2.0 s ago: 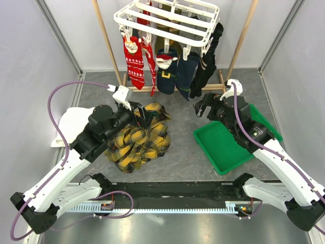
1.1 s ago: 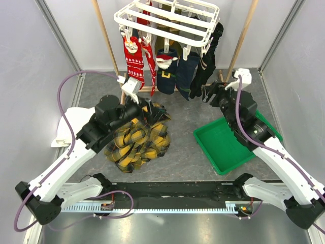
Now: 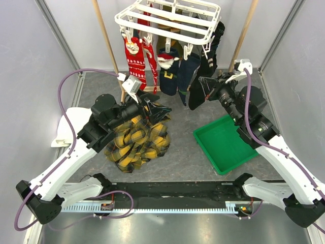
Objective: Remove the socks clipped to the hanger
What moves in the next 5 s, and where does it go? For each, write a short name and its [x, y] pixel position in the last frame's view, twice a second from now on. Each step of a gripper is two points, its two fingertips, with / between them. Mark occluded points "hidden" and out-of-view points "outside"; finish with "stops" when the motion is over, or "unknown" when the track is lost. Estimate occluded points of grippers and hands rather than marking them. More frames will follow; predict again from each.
black sock with striped cuff: [201, 82] [194, 85] [193, 84] [190, 86] [188, 86] [189, 87] [188, 86] [187, 92] [180, 108] [181, 111] [183, 114]
black sock with striped cuff: [210, 67] [209, 66] [209, 66] [205, 69] [204, 71] [205, 70] [204, 70] [205, 70] [203, 69] [209, 70] [205, 68]
navy Santa sock: [187, 75] [184, 71] [181, 71] [177, 71] [176, 71] [177, 71] [176, 71] [178, 72] [186, 73] [191, 72] [190, 72]
navy Santa sock with buckle: [168, 72] [165, 71] [163, 69] [163, 68] [162, 68] [163, 68] [162, 68] [163, 68] [167, 71] [172, 71] [170, 70]
robot's left gripper: [160, 97]/[171, 108] [172, 96]/[182, 106] [187, 99]/[187, 99] [182, 101]/[182, 101] [182, 103]/[182, 103] [181, 102]/[181, 102] [181, 103]/[181, 103] [181, 103]/[181, 103] [181, 103]/[181, 103] [182, 106]/[182, 106] [184, 110]/[184, 110]
robot's right gripper: [201, 77]/[201, 77] [192, 84]/[192, 84] [191, 83]/[192, 83] [203, 55]/[217, 54] [190, 52]/[205, 50] [202, 46]/[215, 45] [195, 49]/[206, 47] [200, 46]/[202, 46] [198, 59]/[211, 58] [195, 107]/[206, 97] [183, 122]/[190, 111]

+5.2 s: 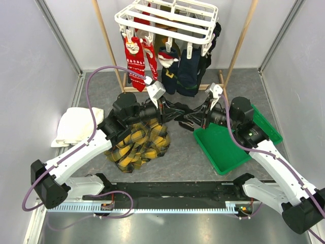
black sock with striped cuff: [184, 115] [214, 110] [237, 119] [243, 129] [245, 132] stops
black sock with striped cuff: [204, 67] [209, 69] [205, 68] [205, 68] [206, 68] [206, 69] [207, 69] [206, 68] [206, 68] [205, 70] [206, 74]
robot's left gripper: [183, 110]/[184, 111] [176, 100]/[186, 113] stops
robot's right gripper: [185, 115]/[185, 115] [217, 113]/[217, 113] [246, 123]/[246, 123] [252, 128]/[253, 129] [242, 112]/[252, 117] [216, 81]/[230, 80] [206, 74]/[220, 67] [203, 69]/[216, 63] [197, 73]/[207, 65] [196, 72]/[204, 67] [203, 69]/[203, 69]

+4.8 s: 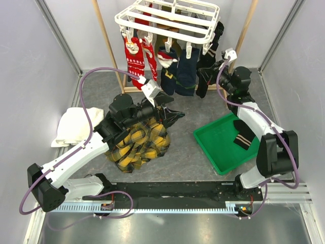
black sock with striped cuff: [205, 71] [207, 77] [196, 82] [191, 83] [188, 80] [189, 81] stops
navy Santa sock: [187, 72] [189, 72] [176, 73] [169, 71] stops
navy Santa sock with buckle: [168, 71] [170, 71] [158, 69] [152, 66] stops
robot's left gripper: [174, 99]/[184, 113] [174, 99]/[184, 113] [174, 99]/[184, 112] [175, 99]/[186, 111] [182, 106]/[182, 106] stops
robot's right gripper: [201, 69]/[201, 69] [200, 74]/[200, 74] [186, 82]/[186, 82] [178, 84]/[178, 84] [175, 87]/[178, 87] [185, 85]/[185, 85] [196, 73]/[208, 74] [202, 44]/[217, 46] [199, 44]/[212, 45] [196, 43]/[209, 44] [198, 42]/[210, 43]

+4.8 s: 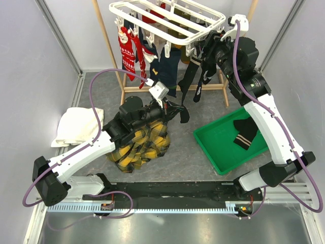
black sock with striped cuff: [188, 83] [188, 84] [179, 110] [183, 114] [183, 123] [192, 123] hidden [238, 137] stops
navy Santa sock: [168, 71] [168, 71] [171, 72] [174, 72] [177, 72] [178, 71] [179, 71] [179, 72] [179, 71] [174, 72] [177, 70]
navy Santa sock with buckle: [152, 65] [152, 65] [154, 65] [156, 66] [159, 66] stops
robot's left gripper: [183, 107]/[183, 107] [183, 107]/[183, 107] [183, 107]/[183, 107] [183, 108]/[183, 108] [186, 112]/[186, 112] [188, 116]/[190, 119] [177, 101]/[189, 115] [172, 98]/[186, 110] [161, 94]/[177, 104] stops
robot's right gripper: [197, 42]/[210, 43] [195, 42]/[207, 43] [202, 41]/[202, 41] [199, 57]/[214, 57] [193, 117]/[204, 107] [188, 121]/[188, 121] [228, 110]/[228, 110] [236, 124]/[243, 130] [219, 103]/[232, 107] [188, 86]/[200, 81] [172, 83]/[181, 78]

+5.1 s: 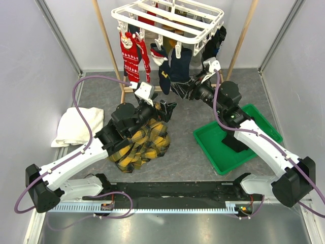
navy Santa sock: [180, 69] [177, 75] [171, 77] [175, 83] [176, 87] [177, 87] [176, 88] [173, 114] [176, 118] [181, 120] [185, 122]
robot's left gripper: [158, 94]/[175, 102] [160, 94]/[177, 104] [159, 94]/[176, 104] [173, 102]/[173, 102] [179, 108]/[179, 108] [179, 109]/[179, 109] [179, 109]/[179, 109] [179, 110]/[179, 110] [181, 112]/[181, 112] [185, 120]/[185, 120] [186, 122]/[187, 125]
robot's right gripper: [173, 83]/[180, 78] [171, 80]/[171, 80] [163, 83]/[163, 83] [159, 83]/[171, 82] [174, 55]/[191, 56] [172, 46]/[189, 46] [175, 47]/[182, 47] [173, 49]/[184, 49] [187, 91]/[205, 84] [179, 129]/[191, 114] [184, 122]/[184, 122]

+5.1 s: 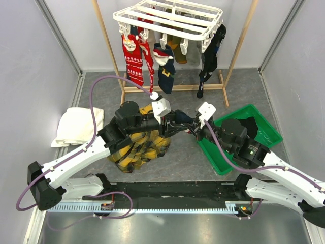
navy Santa sock: [185, 121] [214, 118] [233, 124] [241, 130] stops
navy Santa sock with buckle: [165, 68] [165, 68] [165, 68] [166, 68] [166, 68] [165, 68] [165, 68] [161, 71] [157, 74] [161, 77] [165, 80]
robot's left gripper: [185, 118]/[187, 127] [171, 100]/[183, 113] [160, 94]/[174, 103] [156, 93]/[171, 102] [155, 91]/[170, 100] [155, 91]/[169, 100] [155, 91]/[169, 100] [154, 91]/[169, 100] [159, 93]/[161, 94] [163, 97]/[163, 97] [168, 100]/[168, 100]
robot's right gripper: [184, 121]/[184, 121] [214, 114]/[214, 114] [232, 129]/[233, 129] [222, 109]/[234, 115] [193, 84]/[204, 80] [166, 77]/[178, 70] [171, 72]/[171, 72] [167, 76]/[167, 76] [156, 85]/[156, 85] [155, 84]/[162, 80] [155, 56]/[170, 55]

